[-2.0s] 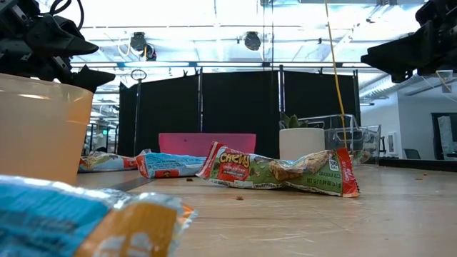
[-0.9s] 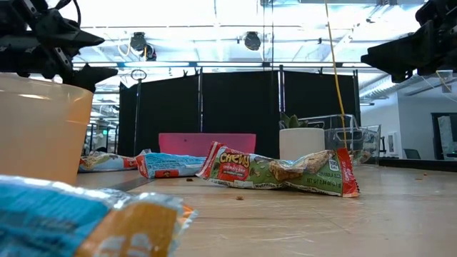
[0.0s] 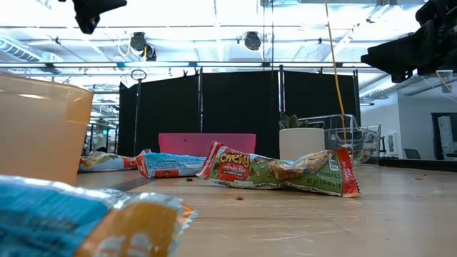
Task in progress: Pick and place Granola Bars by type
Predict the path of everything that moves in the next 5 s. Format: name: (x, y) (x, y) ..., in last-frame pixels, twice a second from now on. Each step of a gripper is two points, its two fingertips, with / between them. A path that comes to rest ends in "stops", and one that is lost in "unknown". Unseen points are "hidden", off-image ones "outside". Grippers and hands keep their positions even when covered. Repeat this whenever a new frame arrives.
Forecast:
robot's left gripper: (129, 2)/outside outside (141, 63)/(136, 46) (149, 110)/(155, 99) (162, 133)/(172, 126) (183, 141)/(192, 140) (179, 154)/(190, 154) (190, 147)/(199, 141) (186, 145)/(175, 138) (194, 142)/(180, 139) (199, 157)/(184, 158)

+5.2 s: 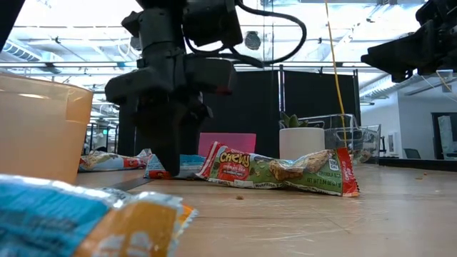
blue granola bar: (183, 166) (183, 165) (178, 146) (123, 90) (71, 51) (33, 63) hidden hidden hidden hidden hidden
robot's left gripper: (194, 170)/(178, 173) (190, 172)/(186, 173) (178, 150)/(177, 150) (112, 94)/(112, 94) (65, 58)/(65, 58) (3, 68)/(3, 68) outside outside outside outside (25, 122)/outside

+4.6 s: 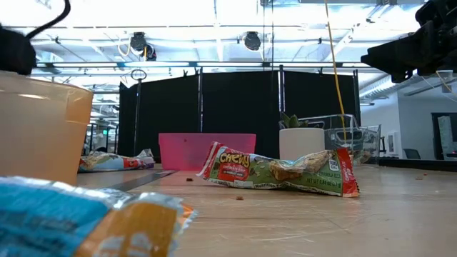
robot's left gripper: outside (41, 114)/outside (145, 84)/(129, 75) (177, 60)/(167, 51) (184, 56)/(168, 49) (205, 58)/(188, 52) (232, 71)/(211, 65) (247, 100)/(225, 95) (251, 119)/(232, 115) (251, 148)/(232, 148) (244, 178)/(225, 182)

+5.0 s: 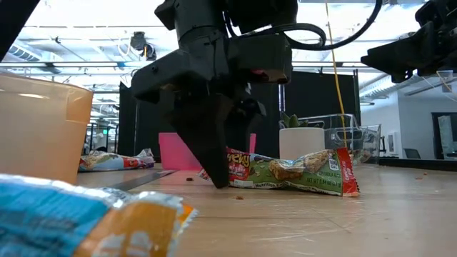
green Chewy granola bar: (279, 171) (281, 171) (249, 143) (228, 68) (182, 42) (136, 28) (86, 42) (56, 56) hidden hidden hidden
robot's left gripper: (244, 178)/(225, 182) (243, 178)/(236, 180) (208, 151)/(205, 151) (206, 74)/(205, 73) (162, 48)/(161, 47) (122, 27)/(122, 25) (70, 43)/(69, 42) (20, 68)/(18, 67) outside outside outside

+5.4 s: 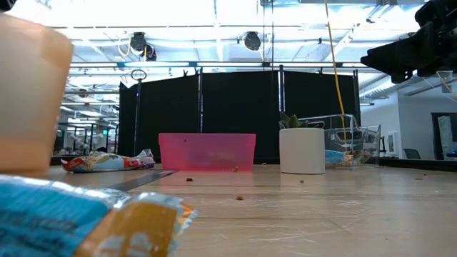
orange plastic bin: (30, 96) (24, 90) (22, 136) (21, 142) stops
robot's left gripper: outside outside outside (58, 57)/(48, 44) (137, 48)/(144, 39) (142, 87)/(154, 82) (129, 95)/(147, 90) (103, 107)/(127, 105) (92, 140)/(119, 137) (96, 151)/(122, 150) (96, 157)/(121, 158)

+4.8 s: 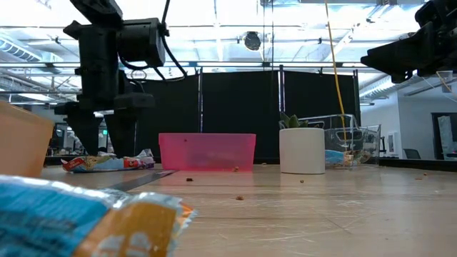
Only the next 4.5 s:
pale blue and red granola bar: (104, 163) (104, 163) (104, 163) (105, 157) (107, 150) (97, 112) (81, 53) (62, 20) (39, 24) (16, 28)
robot's left gripper: (95, 156)/(120, 157) (87, 167)/(111, 168) (92, 168)/(114, 168) (109, 167)/(119, 166) (117, 158)/(118, 158) (102, 133)/(102, 133) (94, 63)/(94, 63) (51, 5)/(51, 5) outside outside

